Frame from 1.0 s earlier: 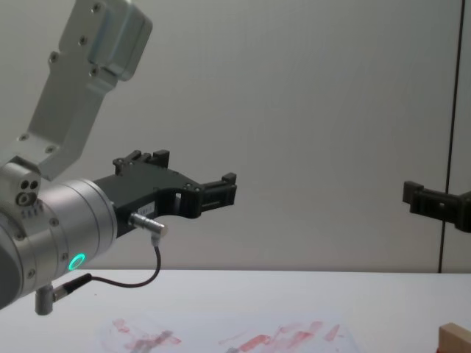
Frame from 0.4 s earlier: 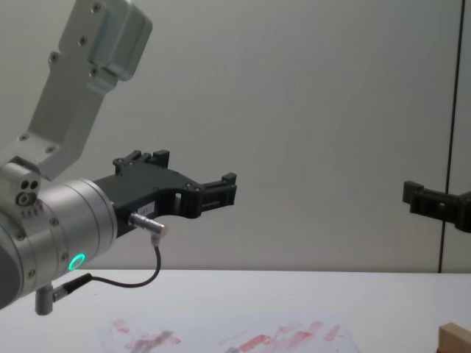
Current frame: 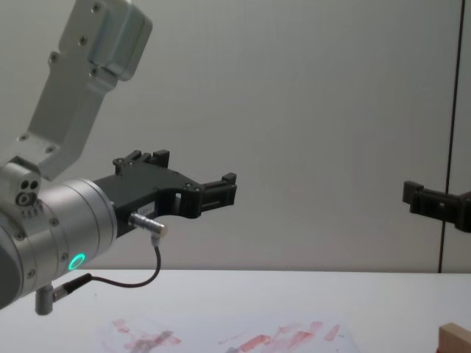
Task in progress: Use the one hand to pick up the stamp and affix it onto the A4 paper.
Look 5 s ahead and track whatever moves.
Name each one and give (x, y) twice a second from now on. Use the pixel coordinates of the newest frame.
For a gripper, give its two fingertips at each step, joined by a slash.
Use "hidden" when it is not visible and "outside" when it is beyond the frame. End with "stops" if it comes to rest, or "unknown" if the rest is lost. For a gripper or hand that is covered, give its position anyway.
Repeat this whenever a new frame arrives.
wooden block stamp: (456, 341) (456, 341) (456, 341) (456, 341) (456, 341) (456, 341) (457, 341) (457, 340) (455, 337) (433, 332) (396, 324)
right gripper: (407, 192)/(470, 175) (415, 196)/(470, 179) (455, 241)/(470, 222) (470, 314)/(470, 290) (461, 348)/(470, 324) outside outside outside (444, 347)/(461, 338) (422, 342)/(438, 333) (384, 333)/(401, 325)

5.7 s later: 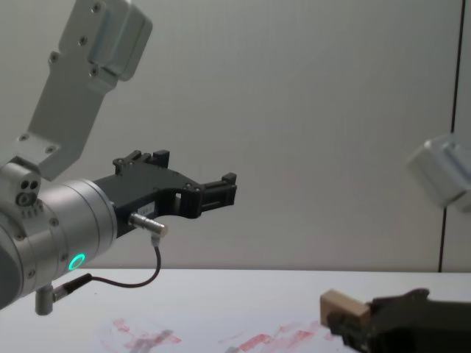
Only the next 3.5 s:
wooden block stamp: (344, 313) (323, 345) (318, 349) (325, 301) (382, 263) (416, 275) (441, 297) (456, 311)
right gripper: (330, 321)/(348, 313) (318, 348)/(336, 346) (309, 352)/(327, 352) (312, 306)/(329, 300) (367, 269)/(385, 262) (402, 282)/(420, 275) (429, 307)/(446, 299) (445, 321)/(462, 313)

